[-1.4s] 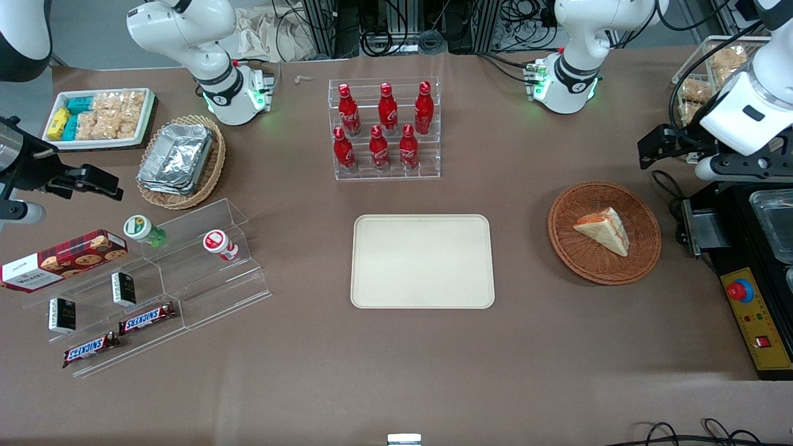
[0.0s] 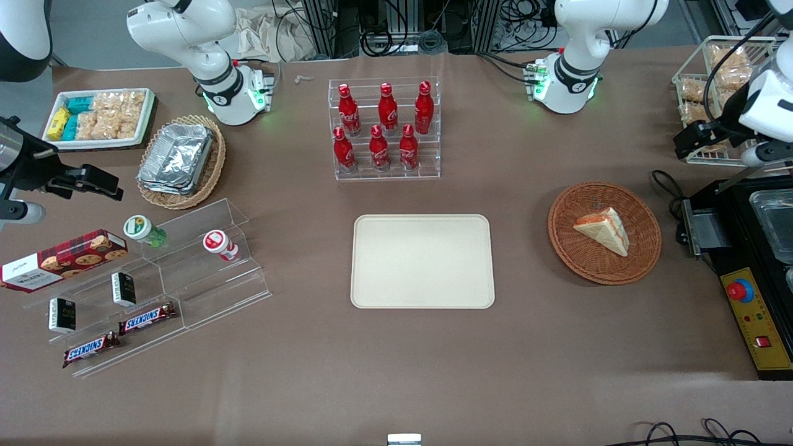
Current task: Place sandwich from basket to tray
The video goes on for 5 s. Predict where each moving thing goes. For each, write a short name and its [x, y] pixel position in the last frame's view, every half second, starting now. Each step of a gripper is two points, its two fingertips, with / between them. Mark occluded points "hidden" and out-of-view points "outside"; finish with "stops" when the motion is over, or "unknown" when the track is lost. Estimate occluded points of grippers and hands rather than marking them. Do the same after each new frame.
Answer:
triangular sandwich: [605, 230] [605, 230] [605, 230] [605, 230] [605, 230] [608, 233] [614, 232] [624, 214] [575, 217] [512, 229] [486, 240]
gripper: [679, 155]/[728, 145] [655, 180]/[693, 167] [632, 200]/[662, 181] [611, 218]/[634, 195] [597, 229]/[616, 204] [595, 230]/[608, 213] [603, 230]/[610, 221] [616, 200]/[623, 195] [568, 200]/[577, 198] [498, 207]/[506, 207] [474, 218]/[482, 219]

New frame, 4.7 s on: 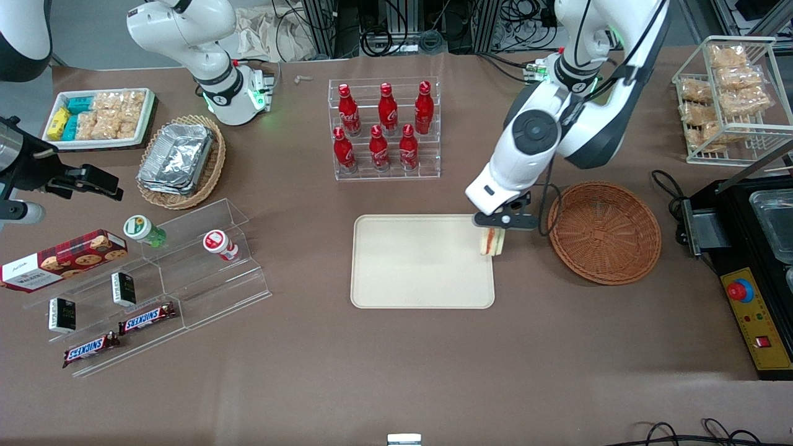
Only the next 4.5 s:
triangular sandwich: [493, 233] [482, 244] [473, 252] stops
gripper: [487, 210]/[495, 210] [471, 224]/[479, 225] [470, 238]/[477, 239] [464, 240]/[483, 241] [456, 240]/[489, 243] [459, 244]/[494, 245] [476, 237]/[515, 235] [529, 245]/[572, 241] [615, 219]/[664, 219] [645, 178]/[696, 179]

